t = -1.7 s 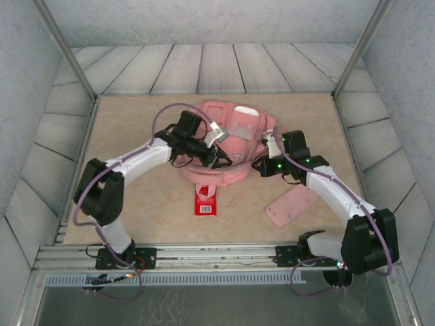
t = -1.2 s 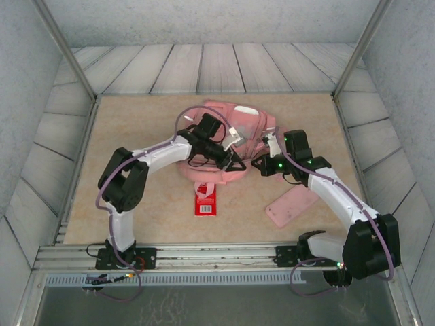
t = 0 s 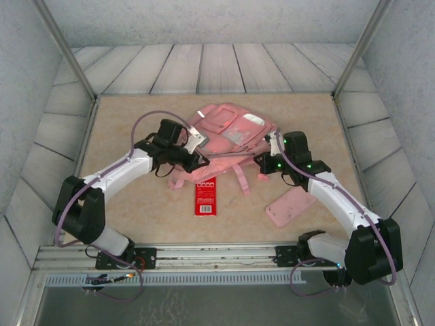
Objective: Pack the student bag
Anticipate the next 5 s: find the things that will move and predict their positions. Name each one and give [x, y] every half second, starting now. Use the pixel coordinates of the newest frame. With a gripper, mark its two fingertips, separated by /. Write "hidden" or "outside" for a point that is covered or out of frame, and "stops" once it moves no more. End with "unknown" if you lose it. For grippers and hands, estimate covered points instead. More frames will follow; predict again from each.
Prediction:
pink backpack: [226, 141] [221, 144] [216, 146] [214, 146] [216, 143] [218, 142] [218, 145] [216, 145] stops
robot's left gripper: [208, 161]/[208, 161] [206, 167]/[206, 167] [195, 169]/[202, 173] [181, 163]/[192, 161] [186, 164]/[191, 163] [189, 143]/[192, 142] [180, 140]/[193, 139] [187, 156]/[200, 156] [207, 173]/[220, 173] [209, 173]/[218, 173] [213, 175]/[217, 175]
robot's right gripper: [258, 160]/[259, 159] [254, 165]/[255, 165] [256, 161]/[264, 157] [258, 138]/[267, 133] [258, 143]/[260, 142] [261, 164]/[262, 164] [259, 163]/[266, 161] [257, 156]/[263, 154] [254, 155]/[255, 155] stops

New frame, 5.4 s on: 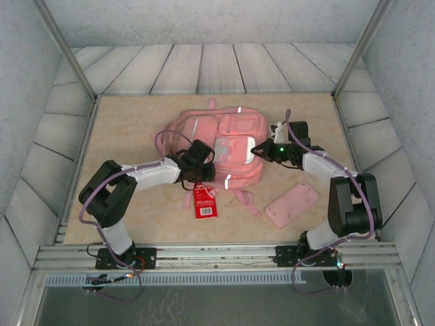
pink backpack: [215, 147] [217, 147] [223, 144] [228, 145] [231, 147] [232, 148] [236, 145] [226, 144] stops
red book with barcode: [205, 197] [205, 197] [205, 197] [205, 199] [208, 209] stops
robot's left gripper: [214, 176]/[216, 175] [212, 175]/[213, 175] [207, 173]/[208, 173] [213, 178]/[214, 178] [234, 177]/[235, 177] [240, 181]/[241, 181] [222, 175]/[223, 175] [202, 166]/[202, 166] [226, 179]/[227, 180] [252, 166]/[252, 167] [250, 171]/[251, 171]
robot's right gripper: [252, 152]/[253, 152] [256, 151]/[257, 151] [269, 140]/[269, 140] [269, 140]/[277, 140] [247, 171]/[256, 171] [244, 167]/[250, 169] [252, 157]/[253, 157] [254, 146]/[255, 146] [257, 128]/[265, 127] [259, 158]/[267, 157] [247, 161]/[251, 161]

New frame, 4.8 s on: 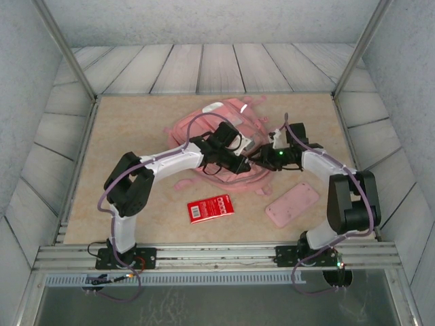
pink backpack: [223, 144] [223, 143] [223, 142] [222, 144] [221, 145] [220, 145] [219, 145] [220, 145] [235, 139] stops
robot's left gripper: [251, 169]/[252, 169] [238, 174]/[238, 175] [218, 160]/[219, 160] [219, 169]/[220, 170] [222, 174]/[222, 174] [225, 183]/[226, 183] [218, 177]/[218, 177] [212, 169]/[213, 169] [187, 190]/[187, 190] [209, 163]/[216, 166] [228, 165]/[234, 168]
robot's right gripper: [249, 162]/[256, 162] [249, 160]/[250, 160] [244, 149]/[244, 149] [243, 154]/[243, 154] [243, 155]/[244, 155] [241, 159]/[242, 159] [242, 158]/[242, 158] [243, 154]/[243, 154] [260, 146]/[260, 146] stops

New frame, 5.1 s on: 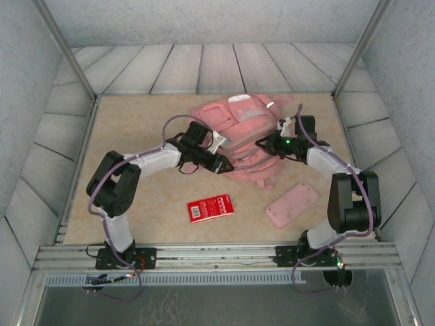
robot's left gripper: [228, 166]/[235, 168] [233, 165]/[239, 168] [239, 166]/[241, 167] [243, 163]/[246, 165] [242, 163]/[242, 163] [236, 160]/[237, 160] [234, 155]/[235, 155] [232, 163]/[233, 163] [230, 165]/[231, 165] [229, 154]/[230, 154] [233, 155]/[233, 155]
robot's right gripper: [257, 145]/[257, 145] [256, 144]/[256, 144] [256, 142]/[256, 142] [254, 143]/[255, 143] [254, 144]/[254, 145] [255, 148]/[255, 148] [257, 144]/[257, 144] [255, 147]/[255, 146] [250, 154]/[251, 153] [245, 156]/[256, 153] [244, 163]/[254, 167]

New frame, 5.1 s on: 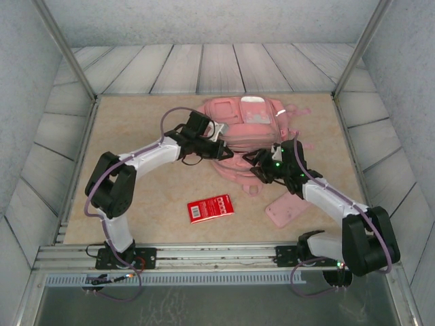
pink backpack: [244, 140] [244, 140] [244, 140] [244, 141] [243, 141] [239, 142] [232, 144] [228, 143] [225, 141] [219, 140] [206, 140]
robot's left gripper: [234, 155]/[234, 155] [236, 157]/[237, 157] [236, 162]/[237, 162] [236, 164]/[237, 164] [245, 168]/[245, 168] [217, 163]/[217, 163] [198, 151]/[199, 151] [192, 148]/[194, 148] [178, 142]/[190, 144] [185, 134]/[198, 140] [182, 140]/[197, 146]
robot's right gripper: [244, 161]/[253, 167] [245, 151]/[252, 157] [250, 153]/[256, 158] [254, 156]/[255, 157] [254, 157]/[254, 158] [256, 158]/[256, 158] [256, 156]/[256, 156] [253, 144]/[253, 144] [240, 129]/[240, 129] [222, 128]/[222, 128] [223, 148]/[227, 147]

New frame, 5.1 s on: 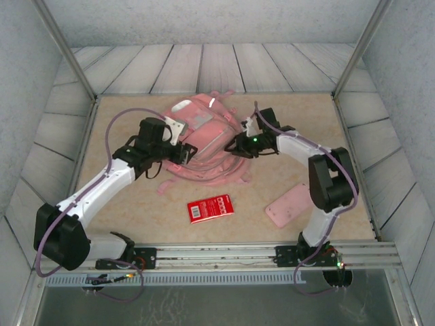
pink pencil case: [292, 204] [292, 204] [292, 204] [293, 205] [289, 196] [277, 173] [266, 152] [261, 141] [259, 136] [260, 135] [257, 130]
robot's left gripper: [183, 143]/[197, 149] [185, 143]/[201, 149] [188, 145]/[204, 150] [189, 145]/[205, 149] [191, 147]/[206, 152] [200, 149]/[212, 154] [228, 154]/[237, 157] [234, 148]/[244, 151] [243, 153]/[251, 155] [247, 150]/[252, 151] [246, 146]/[249, 146]
robot's right gripper: [227, 152]/[234, 151] [258, 163]/[281, 159] [282, 194]/[308, 195] [285, 200]/[310, 203] [279, 202]/[303, 207] [272, 183]/[294, 185] [255, 151]/[275, 149] [248, 141]/[268, 136] [247, 136]/[266, 132] stops

